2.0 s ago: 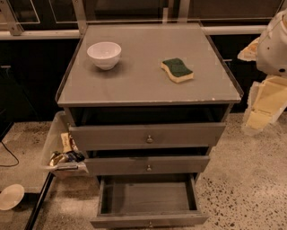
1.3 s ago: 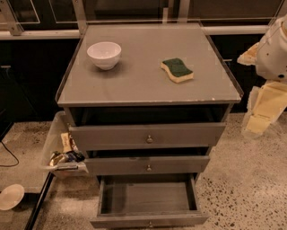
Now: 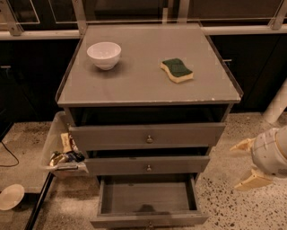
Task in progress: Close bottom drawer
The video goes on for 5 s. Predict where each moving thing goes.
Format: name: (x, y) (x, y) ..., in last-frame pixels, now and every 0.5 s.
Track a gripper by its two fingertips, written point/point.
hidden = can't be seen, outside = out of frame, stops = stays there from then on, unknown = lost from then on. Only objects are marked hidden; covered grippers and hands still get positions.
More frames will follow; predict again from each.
robot gripper with yellow fingers: (230, 150)/(235, 188) (229, 159)/(232, 184) (228, 169)/(229, 180) (218, 188)/(220, 196) (208, 201)/(209, 208) (203, 206)/(204, 213) (203, 206)/(204, 213) (198, 209)/(199, 214) (192, 213)/(193, 217) (187, 216)/(188, 220) (184, 219)/(185, 222)

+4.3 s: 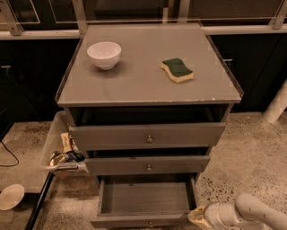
grey wooden drawer with small knob: (148, 200) (148, 200) (148, 200) (148, 200) (148, 200) (148, 200) (148, 195) (148, 190) (148, 188) (148, 184) (148, 181)
robot gripper with yellow fingers: (188, 215)/(189, 219) (185, 218)/(186, 221) (182, 221)/(183, 224) (180, 222)/(181, 226) (180, 222)/(181, 226) (180, 221)/(182, 228) (180, 214)/(182, 228) (178, 211)/(178, 228) (173, 206)/(174, 208) (172, 202)/(173, 205) (173, 198)/(173, 201)

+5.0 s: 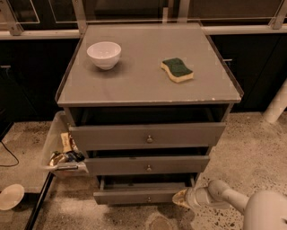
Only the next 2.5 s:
grey wooden drawer with small knob: (148, 181) (147, 177) (147, 174) (147, 171) stops
robot gripper with yellow fingers: (173, 198)/(173, 201) (174, 192)/(174, 208) (176, 186)/(175, 215) (180, 183)/(179, 222) (190, 189)/(188, 228) (197, 192)/(194, 228)

